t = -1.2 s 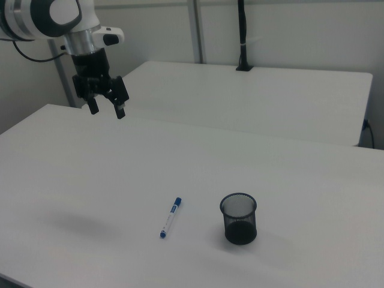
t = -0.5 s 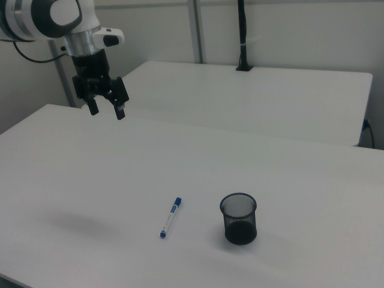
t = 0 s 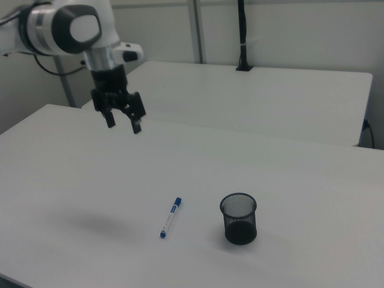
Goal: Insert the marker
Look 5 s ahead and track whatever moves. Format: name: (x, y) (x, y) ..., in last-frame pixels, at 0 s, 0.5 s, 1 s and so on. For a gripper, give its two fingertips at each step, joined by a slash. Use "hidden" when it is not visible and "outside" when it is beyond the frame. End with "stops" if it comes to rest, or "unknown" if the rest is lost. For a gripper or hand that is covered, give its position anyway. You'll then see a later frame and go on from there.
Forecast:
blue and white marker: (171, 218) (171, 218) (171, 218) (171, 218) (174, 213) (181, 201) (188, 189) (209, 183) (230, 177) (241, 181) (241, 194)
gripper: (139, 133)/(116, 128) (170, 164)/(144, 158) (185, 196)/(161, 191) (183, 207)/(169, 205) (181, 212)/(170, 210) (179, 211)/(174, 210) (197, 182)/(191, 181) (223, 150)/(218, 149) (242, 150)/(237, 149) (251, 173)/(245, 172) (254, 176)/(239, 173)

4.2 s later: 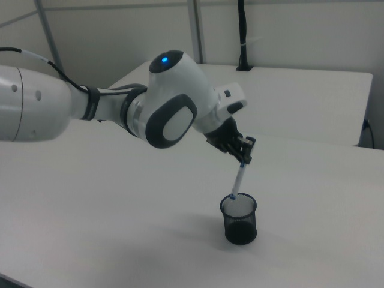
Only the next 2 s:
blue and white marker: (241, 174) (241, 187) (241, 200) (241, 212) (241, 212)
gripper: (249, 161)/(244, 160) (252, 176)/(242, 174) (249, 164)/(224, 159) (179, 125)/(154, 121) (124, 116)/(99, 112)

